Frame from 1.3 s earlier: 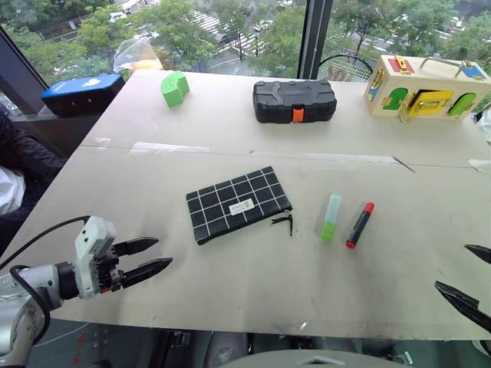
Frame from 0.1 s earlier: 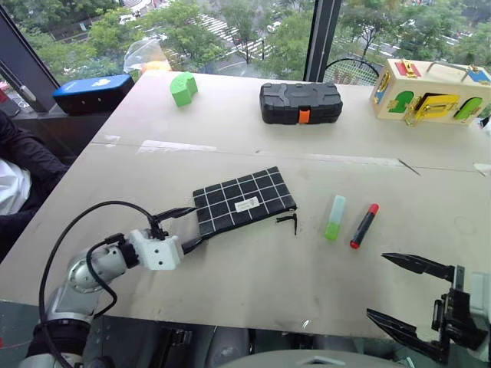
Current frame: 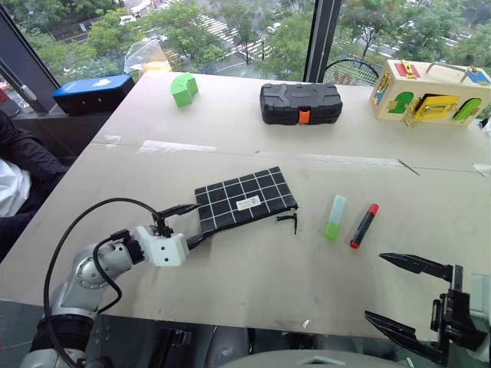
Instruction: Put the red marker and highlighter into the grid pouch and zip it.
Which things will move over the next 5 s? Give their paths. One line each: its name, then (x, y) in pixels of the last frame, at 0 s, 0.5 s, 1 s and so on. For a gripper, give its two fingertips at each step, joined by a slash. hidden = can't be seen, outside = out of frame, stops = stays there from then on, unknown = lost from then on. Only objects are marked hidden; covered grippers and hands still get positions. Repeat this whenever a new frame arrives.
black grid pouch: (245, 201) (252, 196) (259, 192) (265, 189) (266, 173) (281, 154) (283, 152) (284, 151) (284, 151) (288, 157) (292, 156)
left gripper: (203, 205)/(213, 232) (217, 201)/(225, 225) (231, 198)/(237, 218) (244, 193)/(248, 211) (246, 182)/(247, 186) (255, 156)/(256, 160) (256, 155)/(257, 159) (256, 155)/(257, 159) (256, 155)/(257, 159) (258, 153)/(259, 157) (268, 161)/(269, 165)
right gripper: (379, 255)/(364, 312) (371, 249)/(355, 305) (363, 244)/(345, 299) (356, 240)/(338, 294) (350, 193)/(320, 227) (340, 166)/(311, 169) (332, 160)/(312, 162) (328, 155)/(313, 158) (326, 156)/(318, 158) (315, 166)/(311, 167) (305, 167)/(302, 169)

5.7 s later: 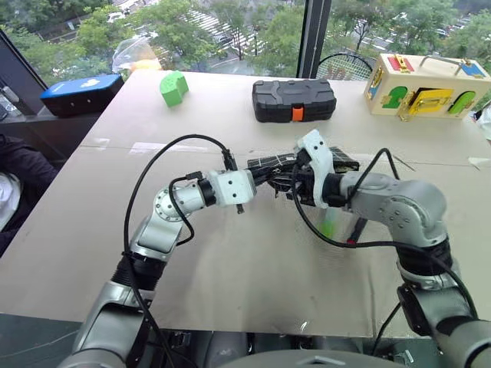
black grid pouch: (303, 163) (304, 163) (304, 163) (305, 163) (301, 168) (296, 168) (294, 166) (292, 164) (292, 164) (285, 167) (289, 169)
green highlighter: (331, 217) (331, 217) (331, 217) (331, 217) (331, 217) (331, 217) (331, 217) (334, 216) (344, 213) (333, 189) (334, 194)
red and black marker: (360, 225) (360, 225) (360, 225) (360, 225) (360, 225) (360, 225) (360, 225) (367, 225) (417, 259) (454, 278) (456, 279)
left gripper: (275, 168)/(275, 172) (275, 165)/(276, 169) (276, 162)/(277, 166) (276, 160)/(277, 165) (279, 164)/(280, 169) (276, 166)/(277, 170) (271, 163)/(272, 167) (267, 160)/(269, 164) (268, 160)/(269, 164) (278, 174)/(279, 178) (278, 173)/(279, 177)
right gripper: (271, 178)/(268, 180) (291, 175)/(284, 179) (311, 172)/(301, 177) (325, 167)/(318, 171) (308, 166)/(298, 171) (305, 174)/(289, 181) (329, 196)/(306, 201) (344, 217)/(315, 222) (342, 209)/(335, 214) (334, 184)/(325, 195) (335, 188)/(326, 200)

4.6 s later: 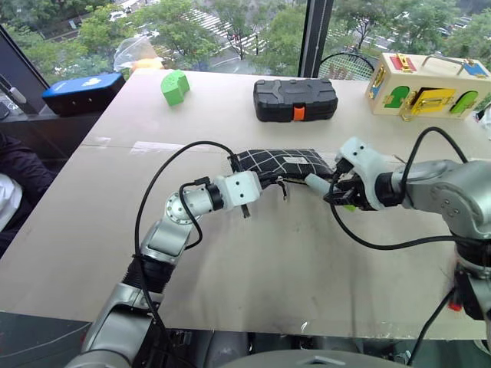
black grid pouch: (284, 166) (290, 170) (297, 174) (301, 178) (302, 181) (308, 184) (317, 190) (318, 188) stops
green highlighter: (331, 192) (334, 194) (338, 196) (337, 195) (317, 189) (310, 186) (326, 193) (329, 190) (331, 186) hidden hidden
red and black marker: (460, 281) (455, 278) (450, 275) (447, 274) (447, 274) (448, 274) (446, 272) (400, 239) (354, 212) (350, 203) (344, 193)
left gripper: (278, 174)/(279, 178) (278, 173)/(279, 177) (278, 172)/(279, 176) (279, 173)/(280, 177) (278, 177)/(279, 181) (280, 178)/(282, 182) (287, 177)/(288, 182) (287, 177)/(289, 181) (288, 176)/(289, 181) (291, 180)/(292, 184) (293, 181)/(294, 186)
right gripper: (331, 187)/(323, 198) (336, 189)/(327, 200) (340, 191)/(331, 203) (342, 189)/(332, 202) (345, 181)/(330, 203) (380, 189)/(356, 210) (456, 272)/(432, 268) (407, 236)/(392, 242) (357, 207)/(351, 219) (349, 197)/(344, 208) (344, 186)/(338, 199)

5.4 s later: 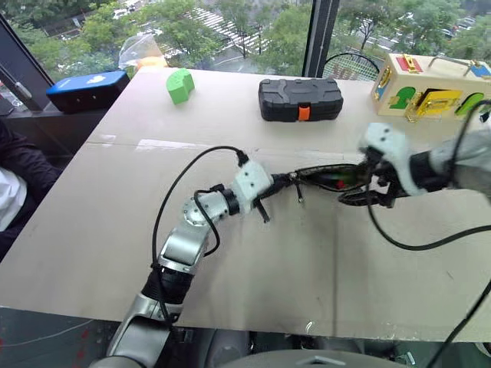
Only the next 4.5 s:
black grid pouch: (322, 178) (321, 183) (319, 186) (320, 188) (319, 187) (320, 186) (320, 186) (317, 184) (314, 186) (315, 195)
left gripper: (290, 175)/(292, 179) (290, 171)/(292, 176) (286, 174)/(288, 179) (286, 176)/(288, 180) (286, 176)/(288, 181) (286, 177)/(288, 182) (285, 180)/(286, 184) (282, 180)/(284, 185) (281, 184)/(283, 189) (285, 192)/(285, 197)
right gripper: (348, 173)/(338, 199) (306, 178)/(291, 202) (305, 191)/(282, 209) (294, 186)/(277, 196) (290, 182)/(280, 188) (286, 181)/(282, 186) (286, 182)/(283, 186) (314, 180)/(312, 184) (364, 193)/(362, 197) (377, 216)/(374, 220)

